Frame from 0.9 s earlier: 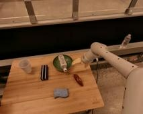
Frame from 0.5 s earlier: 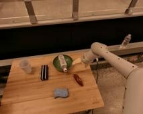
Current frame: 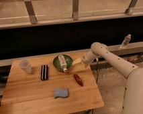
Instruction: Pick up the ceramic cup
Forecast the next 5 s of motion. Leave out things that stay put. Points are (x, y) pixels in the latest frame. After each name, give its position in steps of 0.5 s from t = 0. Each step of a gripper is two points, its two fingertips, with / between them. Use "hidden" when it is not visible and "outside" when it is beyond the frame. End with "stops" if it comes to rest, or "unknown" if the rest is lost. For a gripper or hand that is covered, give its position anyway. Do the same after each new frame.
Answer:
robot's right gripper: (72, 65)/(83, 67) (72, 66)/(83, 67) (72, 65)/(83, 67) (70, 56)/(81, 56) (59, 51)/(70, 49) (60, 52)/(71, 50) (52, 58)/(64, 55) (39, 67)/(52, 61) (41, 68)/(54, 62) (46, 67)/(58, 62) (39, 60)/(50, 55)

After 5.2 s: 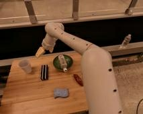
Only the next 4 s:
robot's right gripper: (37, 59)/(48, 54) (37, 59)/(48, 53) (35, 60)/(46, 54) (19, 64)/(31, 56) (19, 64)/(31, 57) (24, 66)/(35, 60) (22, 66)/(33, 61) (22, 68)/(28, 65) (26, 66)/(26, 65)

